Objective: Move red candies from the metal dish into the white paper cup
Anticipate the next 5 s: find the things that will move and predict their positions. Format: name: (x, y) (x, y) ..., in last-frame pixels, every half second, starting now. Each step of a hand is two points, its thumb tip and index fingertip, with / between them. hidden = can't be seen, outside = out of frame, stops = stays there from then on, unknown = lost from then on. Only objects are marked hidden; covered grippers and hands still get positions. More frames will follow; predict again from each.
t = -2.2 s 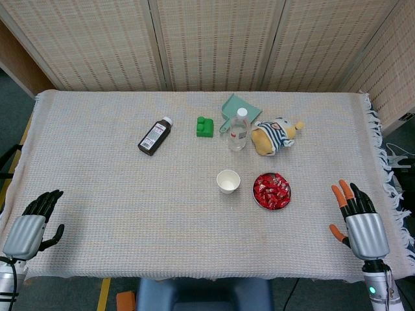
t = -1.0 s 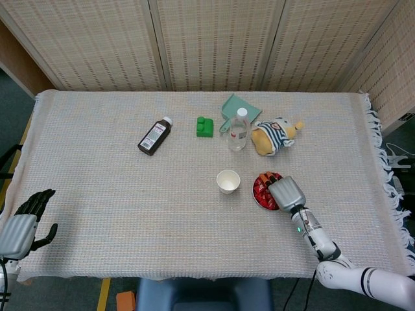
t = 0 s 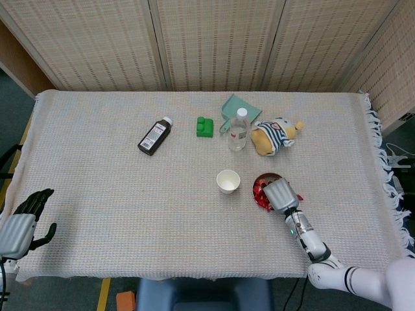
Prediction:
red wrapped candy: (259, 185) (256, 187) (250, 187) (249, 183) (249, 183) hidden hidden hidden hidden hidden (249, 183)
red wrapped candy: hidden hidden hidden hidden hidden (228, 178) (222, 175) (220, 171) (222, 177) (225, 183) (226, 183)
red wrapped candy: (260, 190) (259, 192) (258, 192) (259, 184) (261, 181) hidden (261, 181) stops
right robot hand: (270, 199)/(262, 183) (268, 198)/(261, 183) (268, 196)/(261, 188) (267, 195)/(261, 185) (261, 187)/(255, 176) (233, 182)/(226, 170) (228, 182)/(220, 168) (228, 183)/(218, 165) (230, 186)/(218, 166) (244, 192)/(231, 169) (264, 200)/(251, 176)

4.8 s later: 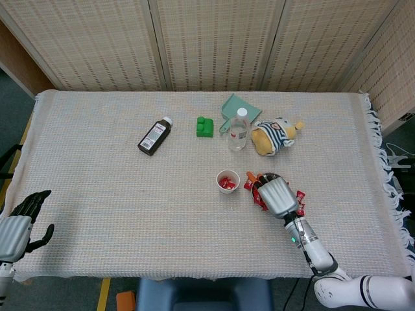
right robot hand: (261, 198)/(248, 172) (267, 203)/(255, 182) (264, 202)/(251, 181) (263, 201)/(253, 183) (263, 201)/(255, 185) (261, 201)/(254, 185) (260, 202)/(255, 187) (262, 204)/(258, 194) (264, 204)/(260, 193) (263, 199)/(256, 185) (248, 188)/(239, 169)

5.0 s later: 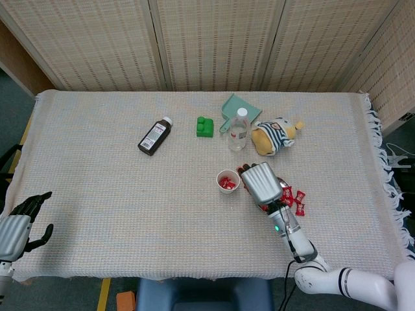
red wrapped candy: (300, 196) (300, 196) (300, 196) (300, 196) (300, 196) (300, 196) (299, 196) (298, 196) (297, 195) (288, 188) (245, 176)
right robot hand: (248, 188)/(239, 169) (232, 184)/(224, 171) (230, 185)/(222, 170) (236, 187)/(223, 163) (261, 192)/(247, 162) (297, 205)/(287, 181) (308, 209)/(301, 188) (301, 204)/(296, 186) (299, 202)/(294, 186) (290, 196)/(285, 180) (248, 183)/(241, 166)

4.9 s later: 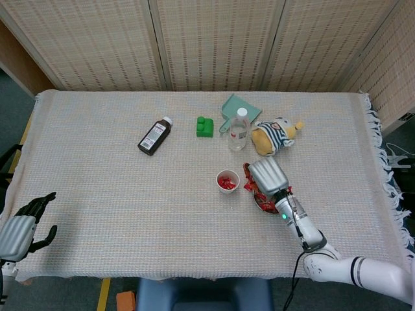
red wrapped candy: (249, 175) (227, 181) stops
red wrapped candy: hidden (297, 209) (297, 209) (297, 209) (294, 208) (294, 207) (295, 207) (286, 200) (248, 181) (235, 182) (228, 182)
right robot hand: (252, 182)/(246, 167) (232, 186)/(220, 165) (282, 205)/(272, 182) (309, 218)/(302, 199) (299, 216)/(294, 199) (296, 213)/(292, 198) (295, 213)/(292, 201) (285, 206)/(283, 194) (251, 187)/(246, 173) (243, 186)/(235, 164) (244, 186)/(236, 164)

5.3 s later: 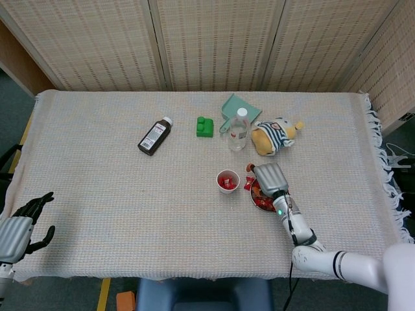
red wrapped candy: (249, 183) (249, 183) (248, 183) (248, 183) (248, 185) (250, 184) (246, 179) (233, 176) (226, 178) stops
right robot hand: (254, 189)/(248, 170) (248, 189)/(243, 173) (249, 189)/(245, 175) (250, 189)/(246, 177) (250, 190)/(247, 179) (250, 188)/(248, 179) (245, 183)/(245, 174) (235, 180)/(232, 164) (250, 185)/(243, 163) (274, 191)/(269, 175) (272, 193)/(269, 181)

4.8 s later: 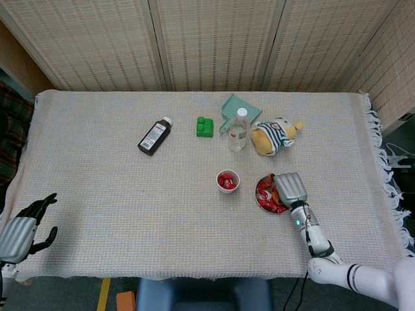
red wrapped candy: (265, 185) (265, 185) (264, 186) (263, 186) (264, 184) (253, 179) (231, 176) (225, 179) stops
right robot hand: (274, 194)/(270, 179) (270, 192)/(267, 182) (269, 192)/(265, 181) (267, 192)/(263, 182) (268, 190)/(264, 181) (256, 185)/(253, 174) (234, 182)/(231, 171) (232, 186)/(226, 172) (245, 189)/(237, 169) (267, 202)/(261, 183) (267, 203)/(262, 189)

